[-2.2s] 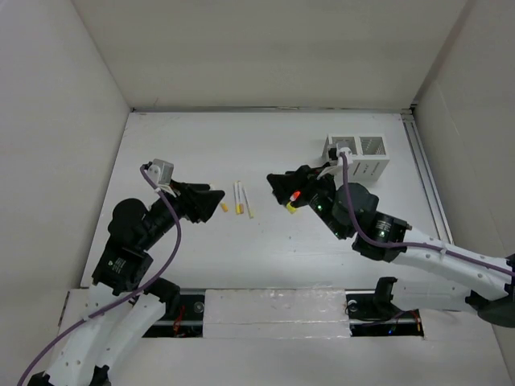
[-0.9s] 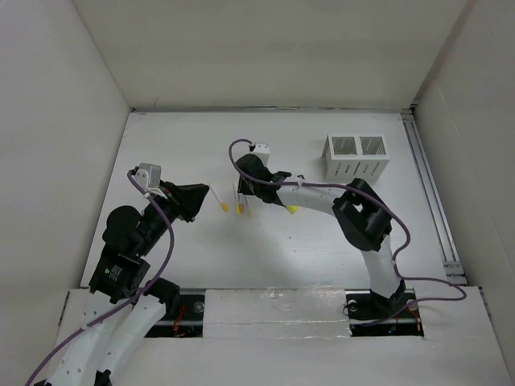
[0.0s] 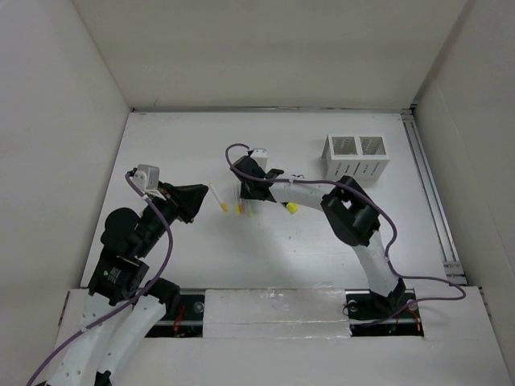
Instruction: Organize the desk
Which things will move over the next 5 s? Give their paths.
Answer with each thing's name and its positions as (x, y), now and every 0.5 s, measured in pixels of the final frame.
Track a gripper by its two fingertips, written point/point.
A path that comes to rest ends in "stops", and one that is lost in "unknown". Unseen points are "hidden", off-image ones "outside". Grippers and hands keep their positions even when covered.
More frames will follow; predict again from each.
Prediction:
white pen with pale yellow cap: (247, 203) (254, 202) (310, 145) hidden hidden hidden (346, 149) stops
robot's left gripper: (203, 185)/(206, 186) (200, 185)/(204, 185) (201, 185)/(204, 185) (201, 185)/(204, 185) (201, 185)/(204, 186) (201, 185)/(204, 186) (200, 184)/(203, 185) (192, 183)/(197, 183) stops
robot's right gripper: (245, 192)/(250, 193) (252, 192)/(253, 192) (307, 124)/(308, 124) (364, 113)/(365, 114) (360, 124)/(362, 125) (358, 131)/(359, 132) (339, 128)/(339, 128) (243, 175)/(246, 176) (238, 188)/(243, 189) (240, 188)/(244, 188) (246, 186)/(247, 187)

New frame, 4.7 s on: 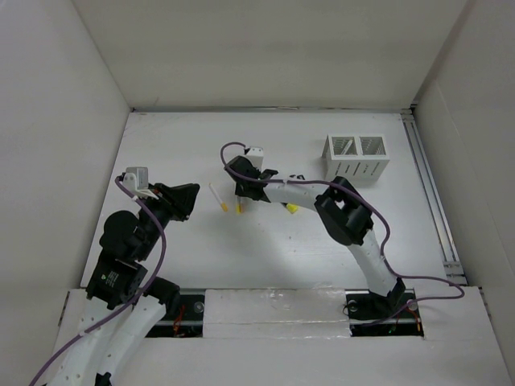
white pen with tan cap: (243, 196) (254, 198) stops
robot's right gripper: (242, 188)/(246, 188) (254, 185)/(255, 185) (344, 114)/(344, 114) (342, 130)/(342, 130) (261, 176)/(269, 178) (255, 188)/(263, 189) (255, 187)/(259, 188) (257, 183)/(257, 183) (269, 155)/(273, 156) (256, 192)/(265, 193) (252, 189)/(262, 191)

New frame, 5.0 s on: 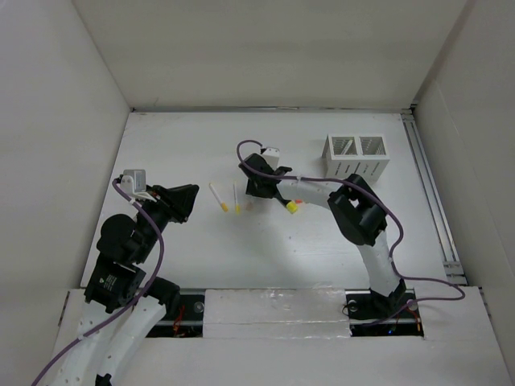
white pen with tan cap: (256, 195) (258, 195) (261, 198) (280, 176) (294, 162) (294, 162) (294, 162) (294, 162) (293, 165) (290, 167) (289, 167)
robot's right gripper: (252, 190)/(261, 191) (258, 191)/(260, 191) (261, 191)/(262, 191) (287, 156)/(287, 156) (309, 145)/(309, 145) (289, 155)/(303, 162) (301, 153)/(301, 153) (304, 161)/(304, 161) (303, 168)/(303, 168) (292, 163)/(299, 166) (280, 165)/(294, 167)

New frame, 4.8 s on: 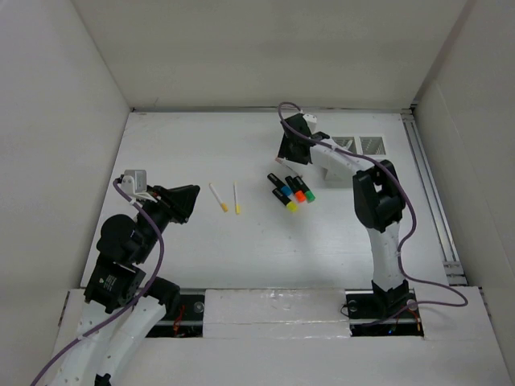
white pen with tan cap: (289, 167) (290, 167) (293, 166) (298, 165) (302, 162) (306, 144) (301, 162) (284, 168) (282, 170) (283, 168) (281, 166)
black highlighter with blue cap: (279, 184) (279, 184) (277, 186) (274, 188) (274, 188) (274, 188) (274, 188) (274, 188) (274, 188) (273, 190) (271, 191)
robot's right gripper: (284, 156)/(297, 159) (280, 164)/(292, 166) (292, 163)/(296, 163) (299, 162)/(300, 162) (303, 157)/(304, 157) (317, 127)/(317, 127) (344, 129)/(344, 129) (291, 152)/(300, 155) (278, 168)/(291, 170) (272, 169)/(288, 169) (280, 165)/(290, 166)

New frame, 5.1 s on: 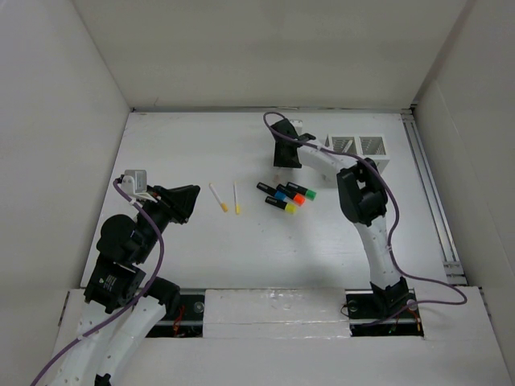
white pen with tan cap: (279, 166) (285, 166) (289, 166) (295, 151) (349, 130) (360, 130) hidden hidden (355, 142) stops
robot's right gripper: (281, 165)/(292, 166) (288, 161)/(289, 161) (288, 163)/(289, 163) (293, 138)/(295, 139) (358, 114)/(359, 115) (377, 121)/(377, 121) (364, 121)/(364, 121) (346, 122)/(346, 122) (271, 177)/(275, 178) (267, 210)/(285, 209) (267, 205)/(286, 204)

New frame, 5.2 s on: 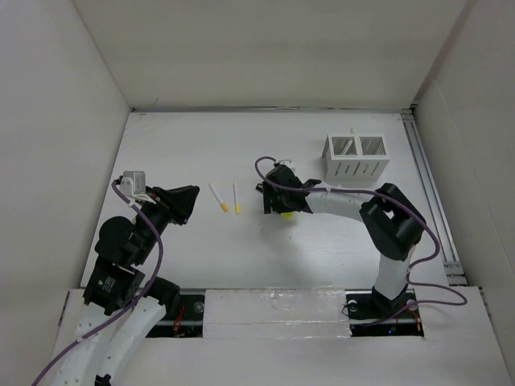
black highlighter with yellow cap: (278, 207) (271, 207) (291, 191) (358, 154) hidden hidden hidden hidden hidden hidden hidden
robot's right gripper: (266, 209)/(285, 207) (262, 217)/(268, 216) (281, 172)/(287, 173) (366, 133)/(370, 138) (378, 139)/(383, 144) (371, 141)/(375, 146) (371, 141)/(376, 147) (369, 141)/(376, 149) (356, 137)/(357, 137) (274, 180)/(281, 180) (252, 186)/(267, 182)

